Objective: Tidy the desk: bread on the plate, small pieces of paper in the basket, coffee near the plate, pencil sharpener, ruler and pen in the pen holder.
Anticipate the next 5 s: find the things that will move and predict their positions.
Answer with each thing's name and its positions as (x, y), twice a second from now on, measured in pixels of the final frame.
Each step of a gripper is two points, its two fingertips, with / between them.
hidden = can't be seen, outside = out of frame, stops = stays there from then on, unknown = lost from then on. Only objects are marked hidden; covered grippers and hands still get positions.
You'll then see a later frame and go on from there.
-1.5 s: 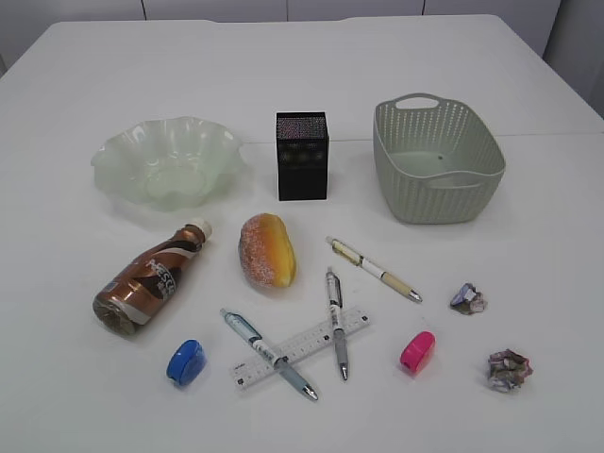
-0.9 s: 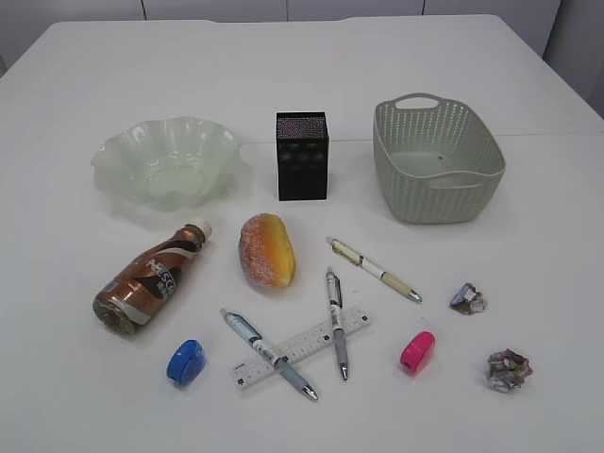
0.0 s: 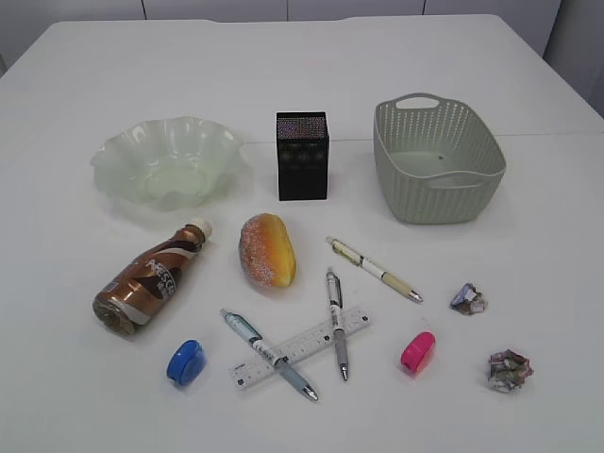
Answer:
robot's left gripper: outside outside outside outside outside (139, 33)/(189, 31) (210, 148)/(263, 149) (237, 209)/(290, 212) (249, 232)/(299, 235) (248, 240)/(296, 244) (252, 244)/(299, 249)

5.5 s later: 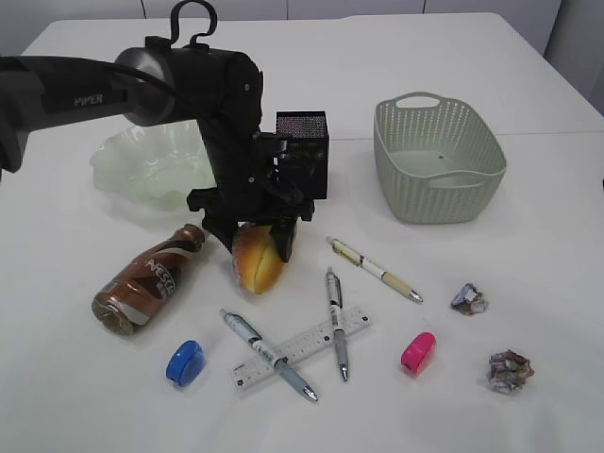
bread roll: (262, 253) (260, 243) (247, 193) (215, 118) (139, 126) (146, 155) (171, 157) (173, 161) stops
robot's left gripper: (249, 253)/(291, 258) (255, 256)/(271, 258) (257, 190)/(272, 192) (208, 115)/(224, 114) (140, 124)/(156, 123) (146, 157)/(164, 156) (135, 150)/(183, 148) (126, 84)/(174, 80) (94, 17)/(146, 9) outside/(57, 86) outside
robot's right gripper: outside outside outside outside outside outside outside outside (600, 278)/outside (587, 303)/outside (542, 316)/(594, 317)

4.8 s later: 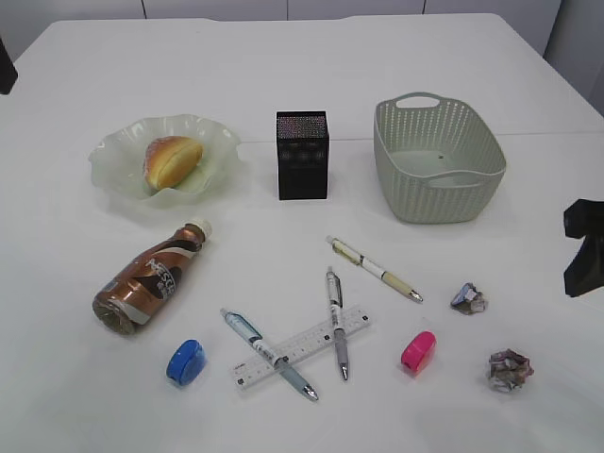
larger crumpled paper ball: (510, 371) (510, 371) (510, 371) (510, 371) (510, 371) (509, 371) (505, 367) (500, 333) (488, 166) (459, 84) (451, 90)
robot's left gripper: outside/(5, 79) outside outside outside outside outside outside outside outside outside/(4, 68) outside/(7, 68)
robot's right gripper: (569, 291)/outside (524, 363)/(572, 357) (500, 372)/(545, 366) (487, 372)/(530, 366) (491, 382)/(534, 375) (485, 388)/(528, 382) (496, 383)/(509, 382) (499, 345)/(502, 345) (483, 184)/(486, 184) (457, 69)/(460, 69) (438, 103)/(441, 103)

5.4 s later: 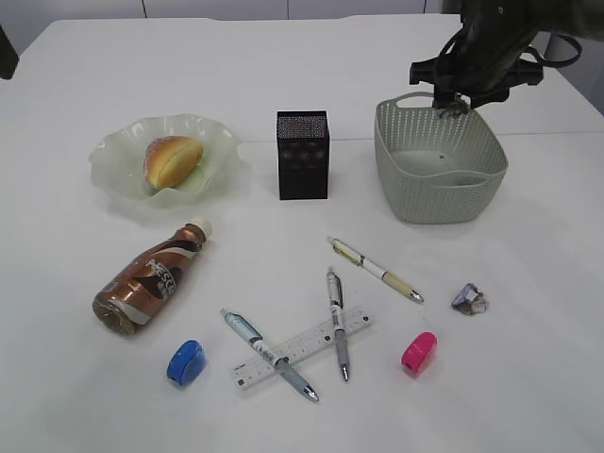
larger crumpled paper ball: (452, 105) (428, 136) (405, 167) stops
robot's left gripper: outside/(8, 67) outside/(16, 65) outside/(21, 65) outside/(14, 65) stops
robot's right gripper: (440, 104)/(470, 104) (428, 116)/(465, 118) (422, 118)/(457, 128) (441, 97)/(482, 99) (471, 83)/(518, 84) (479, 222)/(529, 229) (453, 247)/(499, 257) (446, 285)/(490, 294) (450, 306)/(494, 314) (447, 302)/(491, 311) (454, 306)/(483, 311)

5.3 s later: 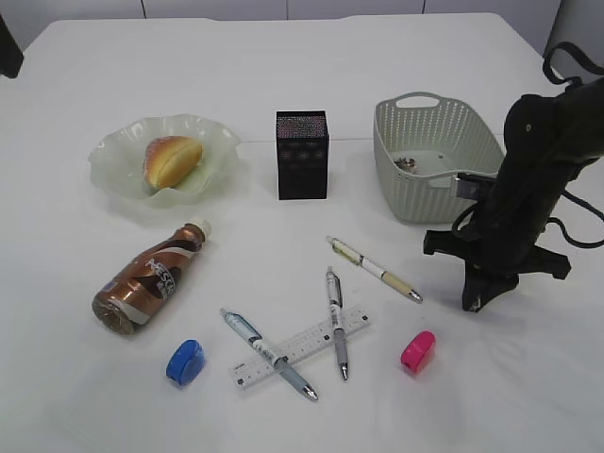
smaller crumpled paper ball: (475, 299) (492, 248) (485, 129) hidden hidden hidden hidden hidden hidden hidden hidden
robot's left gripper: outside/(14, 66) outside/(14, 66) outside/(14, 66) outside/(15, 65) outside/(18, 65) outside/(18, 65) outside/(21, 71) (49, 163)/(101, 176) (106, 196)/(150, 210) (147, 228)/(186, 242) (151, 258)/(189, 273)
robot's right gripper: (467, 309)/(470, 310) (481, 270)/(484, 271) (479, 130)/(481, 130) (462, 82)/(464, 82) (434, 107)/(465, 104) (425, 102)/(470, 101) (448, 91)/(499, 90) (446, 22)/(500, 26) (515, 24)/(579, 29) (598, 30)/outside outside

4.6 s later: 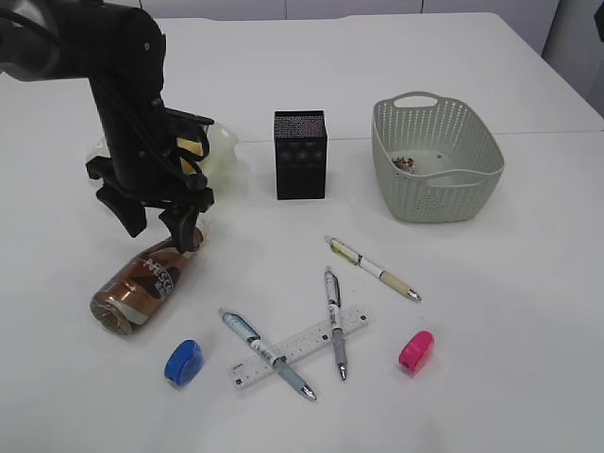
brown coffee bottle: (150, 278) (150, 278) (148, 278) (141, 252) (109, 207) (72, 159) (89, 179) (106, 199) (114, 210) stops
robot's left gripper: (148, 232)/(187, 247) (151, 261)/(189, 276) (158, 272)/(183, 282) (159, 255)/(182, 265) (94, 231)/(122, 237) (83, 145)/(113, 149) (98, 167)/(127, 170) (117, 183)/(144, 187) (126, 197)/(152, 201) (122, 197)/(156, 200) (114, 169)/(150, 174)

